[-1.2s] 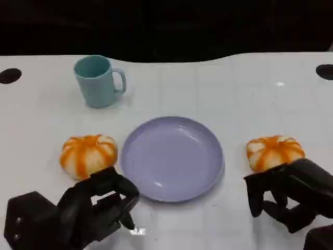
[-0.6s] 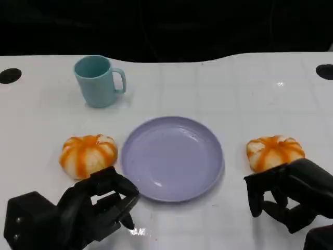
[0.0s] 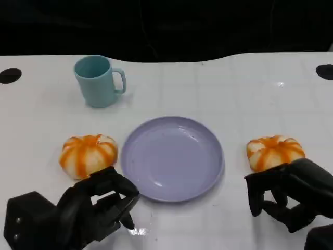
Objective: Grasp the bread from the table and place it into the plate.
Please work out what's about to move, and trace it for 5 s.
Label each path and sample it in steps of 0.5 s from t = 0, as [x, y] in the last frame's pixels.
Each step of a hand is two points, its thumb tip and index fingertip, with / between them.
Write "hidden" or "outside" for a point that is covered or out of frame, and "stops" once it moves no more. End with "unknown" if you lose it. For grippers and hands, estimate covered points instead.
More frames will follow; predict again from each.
orange-striped bread roll: [275, 158] [275, 158] [275, 158] [275, 158] [275, 158] [275, 158] [273, 157] [273, 152] [267, 135] [240, 112] [217, 126]
right robot hand: [263, 204]/[255, 215] [261, 189]/[245, 174] [265, 175]/[244, 135] [274, 177]/[248, 124] [279, 181]/[247, 132] [279, 178]/[246, 139] [271, 172]/[246, 143] [266, 164]/[247, 147] [256, 152]/[247, 136] [231, 136]/[229, 125] [211, 149]/[206, 141]

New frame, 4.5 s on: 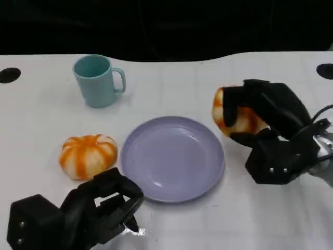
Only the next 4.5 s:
orange-striped bread roll: [240, 112] [217, 126] [194, 140] [179, 143] [166, 142] [153, 142] [155, 146] stops
right robot hand: [231, 136]/[229, 125] [211, 149]/[206, 141] [191, 163]/[184, 157] [186, 166]/[173, 150] [185, 168]/[164, 137] [184, 169]/[155, 123] [188, 158]/[164, 121] [220, 164]/[199, 149] [250, 185]/[236, 191] [260, 203]/[250, 214]

